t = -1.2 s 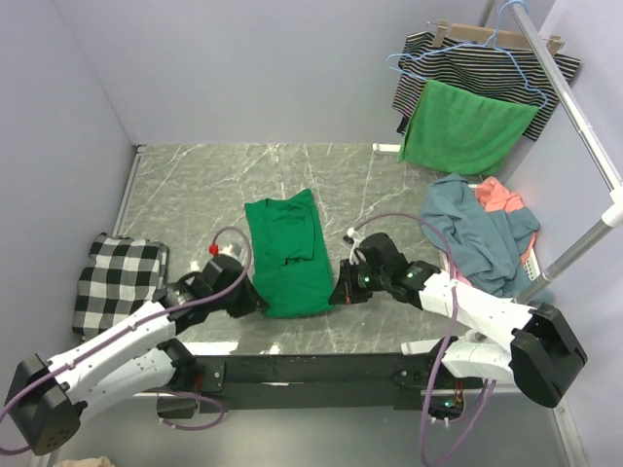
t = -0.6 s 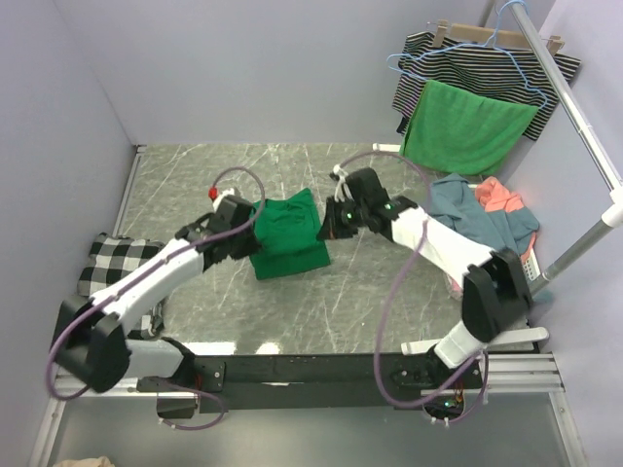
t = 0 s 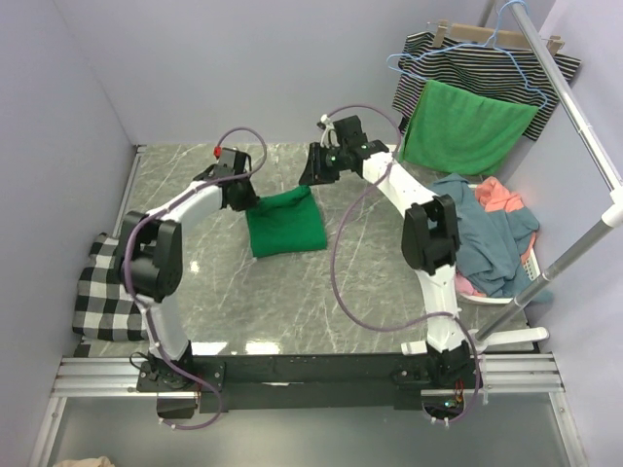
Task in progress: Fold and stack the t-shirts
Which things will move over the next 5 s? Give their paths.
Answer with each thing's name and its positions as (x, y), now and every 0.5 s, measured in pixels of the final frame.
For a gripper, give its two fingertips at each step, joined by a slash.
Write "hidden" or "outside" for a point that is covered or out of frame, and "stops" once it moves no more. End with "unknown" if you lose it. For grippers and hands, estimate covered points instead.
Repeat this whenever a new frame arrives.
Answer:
robot's left gripper: (254, 205)/(255, 204) (226, 181)/(251, 168) (266, 198)/(288, 189) (262, 197)/(285, 189) (257, 190)/(280, 183) (255, 186)/(279, 179) (255, 199)/(278, 192) (235, 207)/(260, 198) (246, 212)/(270, 203) (265, 245)/(289, 237) (250, 231)/(277, 222)
robot's right gripper: (300, 183)/(307, 184) (314, 167)/(326, 169) (291, 188)/(301, 189) (300, 186)/(310, 188) (301, 189)/(311, 191) (280, 193)/(289, 194) (291, 207)/(301, 209) (299, 212)/(309, 214) (308, 213)/(319, 215) (300, 225)/(310, 226) (306, 230)/(317, 231)

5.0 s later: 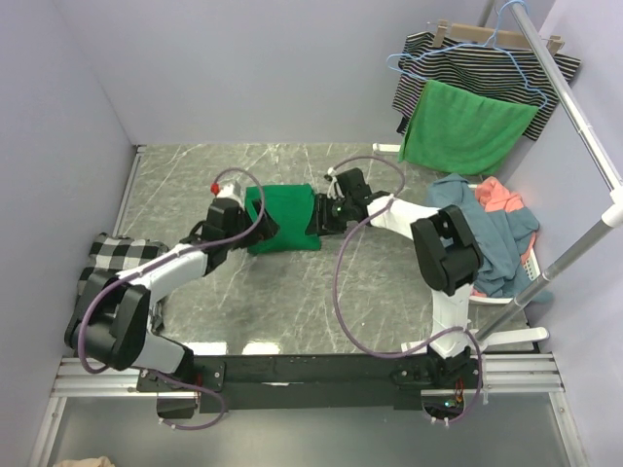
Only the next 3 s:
dark green t-shirt: (282, 218) (282, 218) (291, 217) (278, 209) (223, 190) (168, 171) (171, 170)
robot's left gripper: (252, 235)/(278, 226) (224, 225)/(249, 213) (257, 222)/(274, 212) (278, 202)/(278, 202) (184, 163)/(184, 163) (143, 177)/(146, 175) (138, 174)/(165, 162)
robot's right gripper: (306, 232)/(316, 233) (319, 215)/(330, 215) (336, 217)/(347, 219) (336, 218)/(347, 220) (333, 225)/(343, 227) (330, 227)/(339, 229) (328, 227)/(338, 230)

